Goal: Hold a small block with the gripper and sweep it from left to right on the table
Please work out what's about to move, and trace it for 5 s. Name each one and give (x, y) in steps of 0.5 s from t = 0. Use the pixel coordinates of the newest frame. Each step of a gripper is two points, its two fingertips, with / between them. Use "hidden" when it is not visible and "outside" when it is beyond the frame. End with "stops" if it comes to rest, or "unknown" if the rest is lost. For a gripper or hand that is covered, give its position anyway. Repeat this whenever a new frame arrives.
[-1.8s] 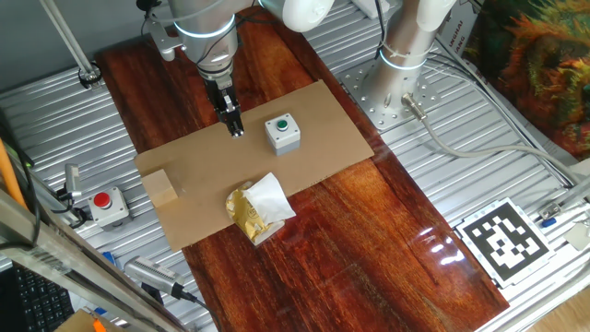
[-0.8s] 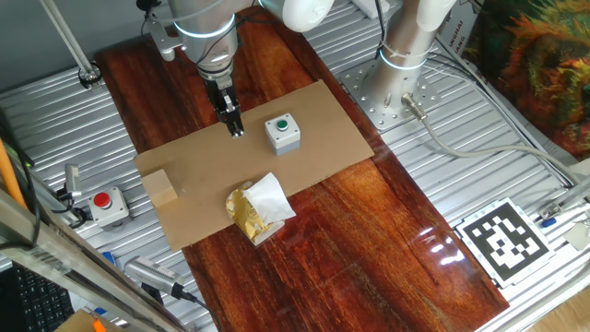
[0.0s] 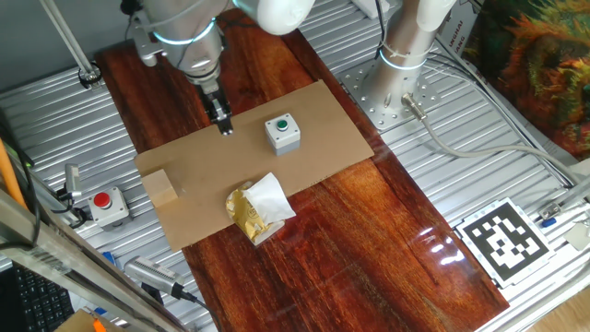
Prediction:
gripper: (228, 134)/(217, 111) (224, 127)/(221, 120) (219, 125)/(219, 125) (219, 125)/(219, 125) (196, 138)/(196, 138) (176, 148)/(176, 148) (167, 159)/(167, 159) (154, 174)/(154, 174) (154, 173)/(154, 173) (155, 181)/(151, 171) (155, 187)/(148, 168)

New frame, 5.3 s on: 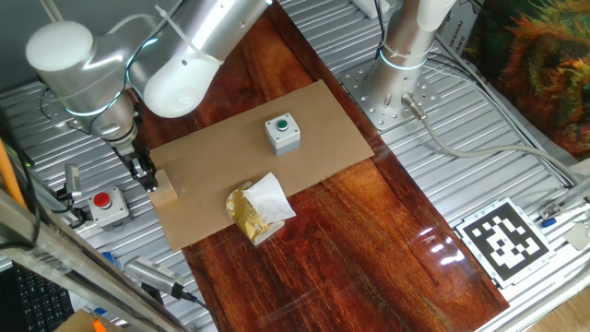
gripper: (155, 188)/(148, 169) (158, 194)/(149, 169) (161, 199)/(152, 174) (162, 200)/(153, 175) (163, 201)/(154, 176) (164, 202)/(155, 177) stops

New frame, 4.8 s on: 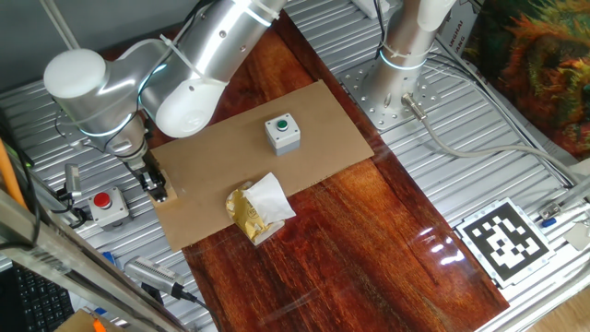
small wooden block: (159, 188) (159, 188) (160, 188) (162, 187) (165, 184) (165, 184) (167, 184) (171, 183) (174, 183) stops
gripper: (164, 198)/(158, 179) (164, 198)/(158, 179) (164, 197)/(158, 180) (166, 195)/(159, 177) (169, 192)/(163, 174) (169, 192)/(162, 175) (171, 192)/(164, 174) (174, 191)/(167, 173) (179, 192)/(172, 174) (180, 190)/(174, 173) (183, 189)/(177, 171)

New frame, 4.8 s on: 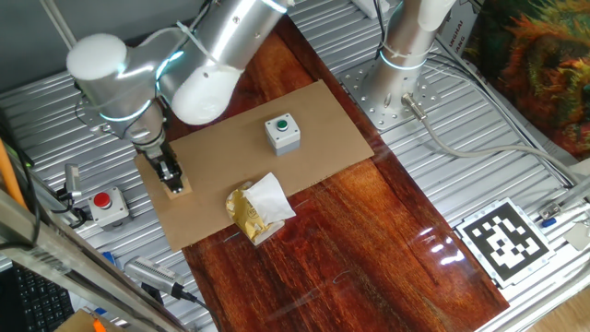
small wooden block: (176, 182) (182, 179) (190, 175) (201, 170) (213, 165) (224, 160) (232, 158) (240, 155) (246, 153) (251, 150) (252, 149)
gripper: (180, 190)/(175, 173) (186, 187)/(179, 170) (193, 185)/(186, 167) (203, 180)/(196, 163) (217, 173)/(210, 156) (227, 169)/(220, 152) (235, 167)/(227, 151) (242, 166)/(234, 150) (251, 161)/(243, 145) (257, 158)/(250, 142) (259, 157)/(251, 141)

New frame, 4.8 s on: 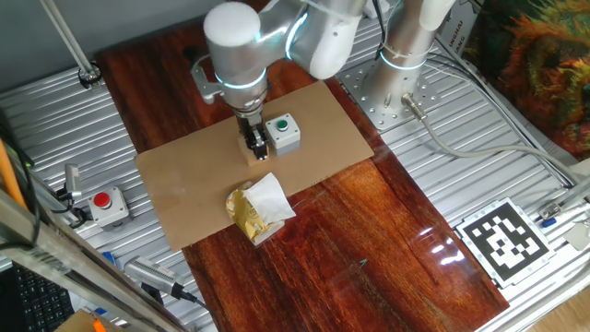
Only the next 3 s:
gripper: (258, 158)/(250, 142) (256, 158)/(247, 142) (256, 158)/(246, 142) (258, 159)/(241, 132) (256, 150)/(239, 123) (242, 154)/(228, 127) (227, 150)/(216, 129)

